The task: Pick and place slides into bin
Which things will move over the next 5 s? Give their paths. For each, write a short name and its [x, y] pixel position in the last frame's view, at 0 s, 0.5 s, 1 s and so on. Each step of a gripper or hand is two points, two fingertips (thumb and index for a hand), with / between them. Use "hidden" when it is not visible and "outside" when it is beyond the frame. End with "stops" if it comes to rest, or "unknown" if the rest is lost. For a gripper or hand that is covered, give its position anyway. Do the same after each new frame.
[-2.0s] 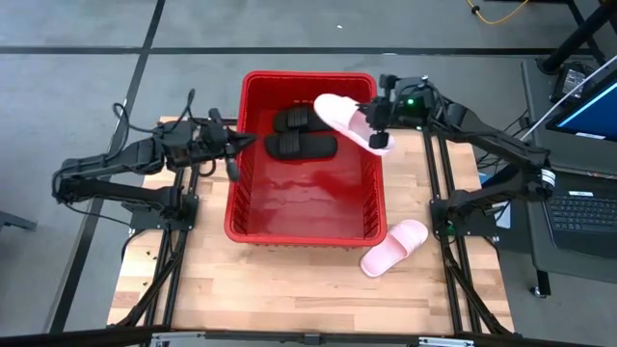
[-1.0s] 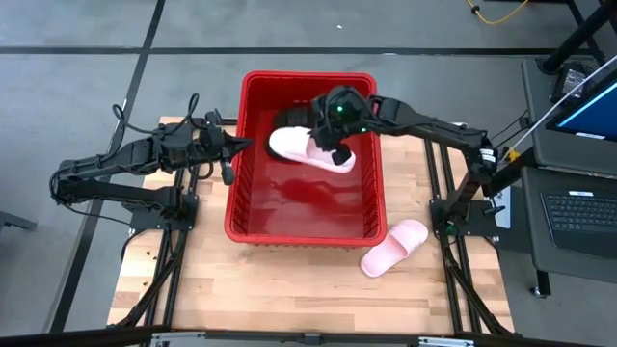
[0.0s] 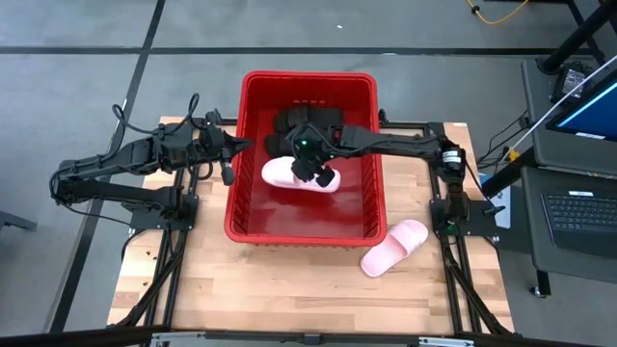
human hand: outside outside outside [325, 339]/[319, 345] [330, 336]/[323, 342] [333, 334]/[326, 340] [335, 334]/[327, 339] [337, 334]/[329, 337] [340, 338]/[331, 343] outside outside
robot's right gripper: [293, 165]/[293, 165] [293, 173]/[293, 173] [295, 164]/[295, 163] [293, 161]/[292, 161] [295, 164]/[295, 164] [298, 163]/[297, 162] [299, 164]/[298, 162] [299, 164]/[298, 162] [302, 168]/[296, 159] [305, 168]/[300, 161] [302, 149]/[299, 140]

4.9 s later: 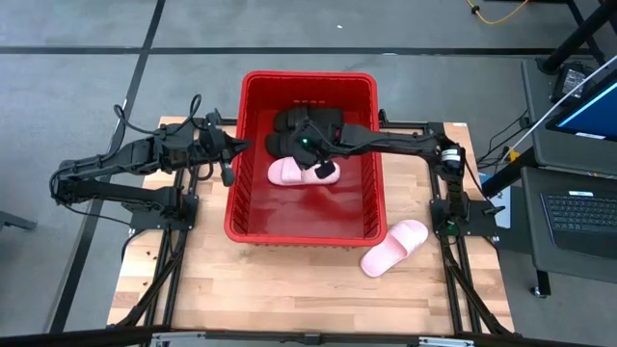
robot's left gripper: [253, 143]/[253, 143] [254, 146]/[254, 146] [255, 150]/[255, 150] [254, 152]/[254, 152] [247, 153]/[247, 153] stops
robot's right gripper: [305, 153]/[301, 145] [287, 134]/[287, 124] [283, 130]/[283, 119] [283, 151]/[284, 141] [317, 174]/[319, 168] [355, 208]/[355, 208] [376, 244]/[376, 244] [394, 261]/[394, 261] [405, 258]/[406, 258] [405, 254]/[412, 250] [397, 252]/[407, 246]

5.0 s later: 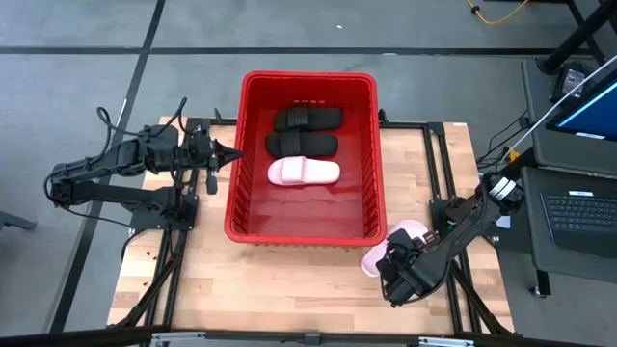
pink slide sandal: [394, 248] [395, 247] [396, 247] [394, 257] [391, 267] [380, 281] [353, 301] [326, 301] [300, 274] [288, 234] [292, 193]
robot's right gripper: [397, 252]/[407, 246] [397, 247]/[406, 242] [403, 243]/[411, 239] [408, 249]/[409, 249] [410, 259]/[410, 259] [404, 270]/[404, 269] [361, 282]/[361, 282] [327, 282]/[327, 282] [298, 251]/[298, 250] [284, 213]/[284, 212] [287, 170]/[287, 170]

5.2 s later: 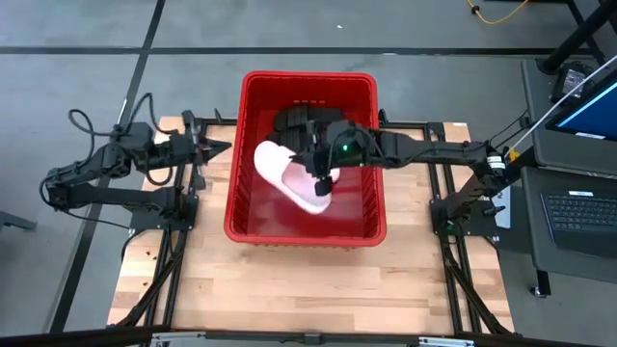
pink slide sandal: [293, 177] [303, 167] [304, 183] [304, 190] [304, 197] stops
robot's left gripper: [233, 145]/[233, 145] [215, 140]/[215, 140] [217, 141]/[218, 141] [218, 141]/[218, 141] [218, 141]/[218, 141] [217, 140]/[217, 140] [217, 140]/[217, 140] [217, 140]/[217, 140] [218, 142]/[218, 142] stops
robot's right gripper: [290, 159]/[290, 159] [299, 152]/[299, 151] [299, 170]/[299, 170] [298, 183]/[298, 183] [295, 189]/[295, 188] [294, 189]/[294, 188] [294, 193]/[294, 192] [295, 191]/[291, 188] [298, 194]/[292, 189] [300, 195]/[296, 191] [290, 173]/[286, 167]

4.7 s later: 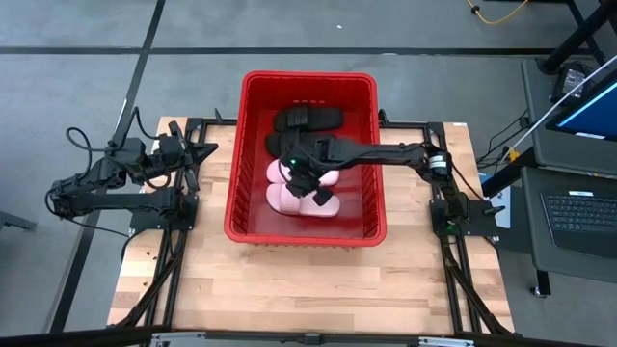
robot's left gripper: [220, 146]/[220, 146] [219, 145]/[219, 145] [217, 151]/[217, 151] [226, 160]/[226, 160] [232, 155]/[232, 155] stops
robot's right gripper: [296, 191]/[292, 186] [286, 164]/[286, 163] [285, 176]/[285, 176] [264, 195]/[264, 195] [268, 208]/[269, 208] [267, 221]/[267, 221] [271, 207]/[271, 207] [318, 187]/[318, 186] [380, 191]/[380, 190] [400, 195]/[400, 194] [397, 188]/[397, 187]

